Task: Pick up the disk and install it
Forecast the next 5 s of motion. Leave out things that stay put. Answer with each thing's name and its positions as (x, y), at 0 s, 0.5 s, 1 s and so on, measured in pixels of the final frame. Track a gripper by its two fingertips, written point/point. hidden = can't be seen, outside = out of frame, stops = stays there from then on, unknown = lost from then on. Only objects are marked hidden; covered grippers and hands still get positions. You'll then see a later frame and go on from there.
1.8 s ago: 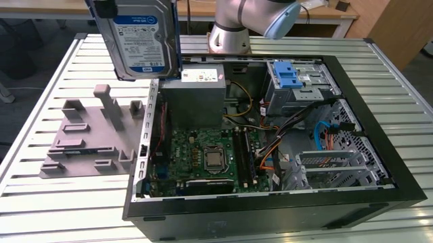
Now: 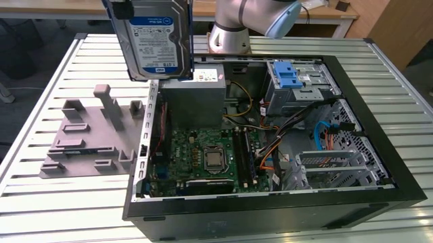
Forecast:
hard disk in blue caddy: (154, 38) (158, 38) (161, 38) (164, 38) (167, 38) (170, 39) (174, 39) (177, 39) (181, 39) (184, 40) (188, 40)
gripper: (130, 10)/(127, 20) (134, 10)/(131, 20) (138, 10)/(135, 20) (141, 11)/(138, 20) (144, 11)/(142, 21) (148, 11)/(146, 21) (151, 12)/(150, 21) (155, 12)/(153, 22) (159, 12)/(157, 22) (162, 12)/(161, 22) (166, 13)/(164, 22)

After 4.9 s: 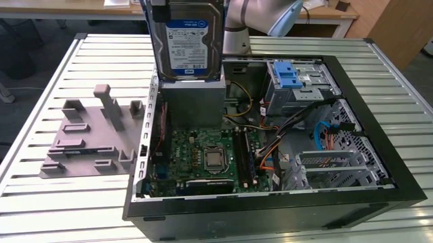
hard disk in blue caddy: (187, 40) (191, 40) (195, 40) (199, 41) (202, 41) (206, 41) (209, 41) (213, 41) (217, 42) (220, 43) (222, 44)
gripper: (165, 13)/(164, 22) (168, 13)/(167, 23) (172, 13)/(171, 23) (177, 14)/(176, 23) (180, 14)/(180, 23) (184, 14)/(184, 24) (187, 14)/(187, 24) (191, 15)/(191, 24) (195, 15)/(195, 25) (198, 16)/(199, 25) (201, 18)/(201, 28)

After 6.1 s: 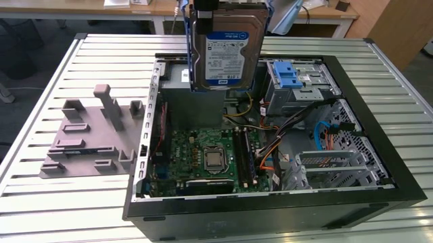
hard disk in blue caddy: (227, 47) (232, 49) (238, 51) (242, 53) (243, 54) (244, 55) (244, 57) (245, 59) (245, 61) (246, 66) (250, 68)
gripper: (204, 24)/(204, 34) (208, 25)/(209, 36) (215, 27)/(216, 38) (219, 29)/(221, 40) (220, 30)/(221, 41) (220, 30)/(222, 41) (220, 32)/(222, 43) (220, 33)/(222, 45) (221, 37)/(223, 49) (222, 42)/(224, 54) (227, 43)/(229, 56)

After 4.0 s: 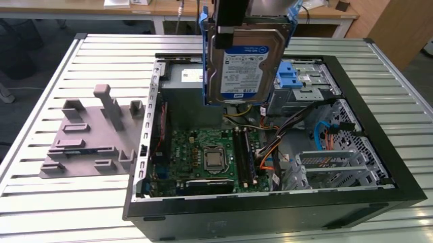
hard disk in blue caddy: (245, 61) (246, 66) (250, 68) (255, 69) (256, 72) (259, 76) (264, 80) (270, 83) (272, 87) (278, 91) (284, 94)
gripper: (221, 37)/(223, 49) (222, 42)/(224, 54) (227, 43)/(229, 56) (230, 44)/(232, 56) (230, 47)/(233, 60) (232, 51)/(234, 65) (239, 54)/(242, 68) (244, 56)/(247, 70) (245, 61)/(249, 76) (249, 65)/(253, 80) (259, 68)/(264, 83)

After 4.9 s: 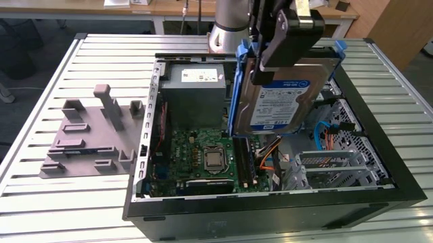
hard disk in blue caddy: (283, 93) (289, 96) (295, 99) (299, 102) (304, 104) (308, 107) (311, 111) (318, 113) (324, 114) (327, 117) (330, 119)
gripper: (257, 67)/(261, 82) (264, 70)/(269, 86) (266, 75)/(271, 90) (271, 78)/(277, 94) (280, 78)/(286, 95) (283, 81)/(289, 97) (286, 85)/(292, 102) (292, 87)/(299, 103) (299, 88)/(306, 105) (301, 92)/(309, 108) (305, 94)/(312, 111)

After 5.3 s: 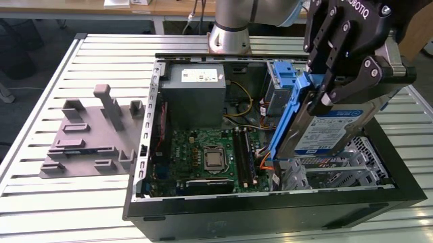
hard disk in blue caddy: (332, 121) (337, 121) (342, 122) (347, 122) (353, 123) (355, 123) (358, 124) (362, 125) (364, 127) stops
gripper: (308, 95)/(316, 112) (312, 96)/(319, 113) (319, 97)/(327, 113) (325, 98)/(333, 114) (331, 98)/(340, 114) (335, 99)/(343, 115) (339, 100)/(347, 116) (343, 102)/(352, 118) (347, 104)/(356, 119) (347, 105)/(356, 121) (346, 107)/(355, 123)

